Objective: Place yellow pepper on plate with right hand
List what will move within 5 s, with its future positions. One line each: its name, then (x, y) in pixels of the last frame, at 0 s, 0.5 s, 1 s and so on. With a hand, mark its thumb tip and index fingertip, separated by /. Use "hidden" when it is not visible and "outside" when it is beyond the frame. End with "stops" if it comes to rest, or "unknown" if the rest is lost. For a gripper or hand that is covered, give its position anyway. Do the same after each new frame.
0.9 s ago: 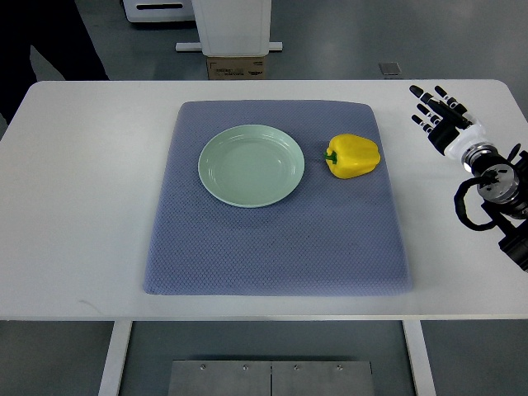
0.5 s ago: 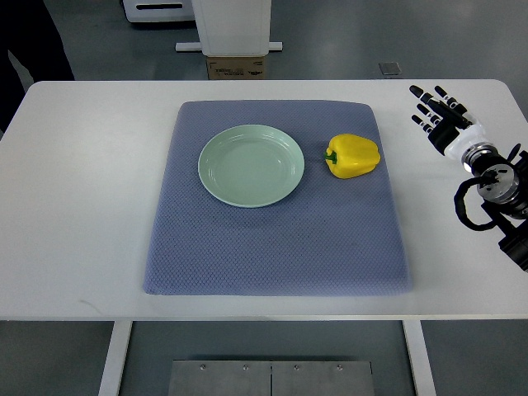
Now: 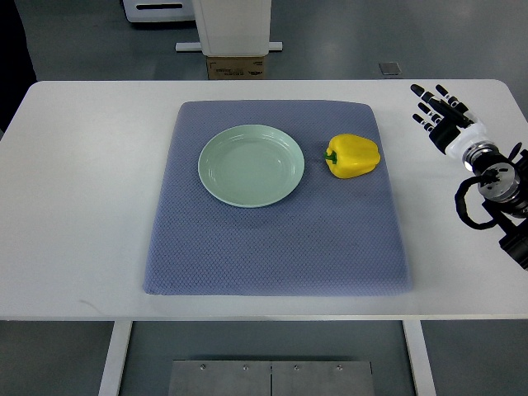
yellow bell pepper: (352, 156) (352, 156) (352, 156) (352, 156) (352, 156) (352, 156) (352, 156) (352, 157) (352, 153) (318, 144) (284, 139)
five-fingered robot hand: (412, 86)/(437, 86) (422, 83)/(449, 85) (402, 91)/(429, 67) (382, 100)/(409, 49) (368, 153)/(363, 90) (361, 177)/(341, 113) (357, 180)/(335, 119) (354, 178)/(336, 132) (350, 174)/(337, 132) (316, 165)/(304, 122) (283, 160)/(267, 115)

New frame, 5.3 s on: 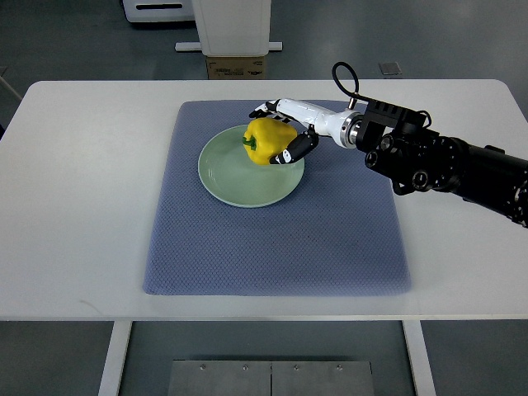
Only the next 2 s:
five-fingered robot hand: (271, 162)/(250, 116) (269, 166)/(250, 95) (274, 129)/(277, 63) (343, 81)/(380, 37) (379, 95)/(420, 63)

